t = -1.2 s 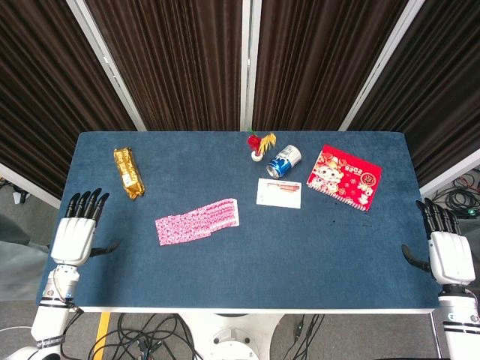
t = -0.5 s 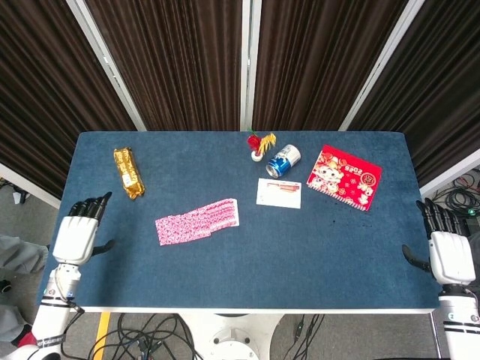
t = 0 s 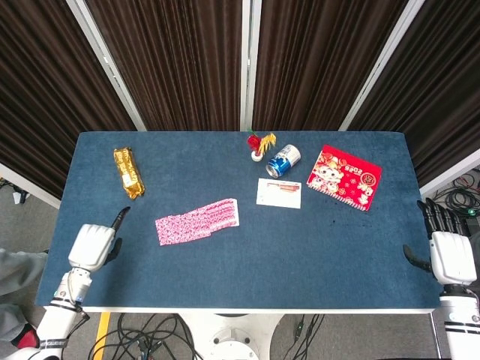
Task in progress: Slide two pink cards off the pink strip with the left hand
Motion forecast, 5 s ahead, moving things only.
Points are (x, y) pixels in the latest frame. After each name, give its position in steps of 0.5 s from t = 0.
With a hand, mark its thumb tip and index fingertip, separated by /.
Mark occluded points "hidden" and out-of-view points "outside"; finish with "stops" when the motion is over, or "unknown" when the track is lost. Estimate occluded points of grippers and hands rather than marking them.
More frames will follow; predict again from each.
pink patterned card: (167, 231) (167, 231) (166, 231) (165, 230) (153, 223) (140, 216) stops
pink patterned card: (173, 229) (173, 229) (173, 229) (173, 229) (173, 229) (173, 229) (173, 229) (173, 229) (172, 230) (159, 238) (151, 243)
left robot hand: (121, 238)/(129, 207) (143, 251)/(157, 224) (154, 257)/(169, 233) (152, 255)/(165, 233) (143, 249)/(154, 227) (133, 240)/(143, 218) (142, 241)/(155, 217) (156, 247)/(170, 224) (158, 250)/(171, 229) (146, 256)/(158, 237) (134, 258)/(144, 237)

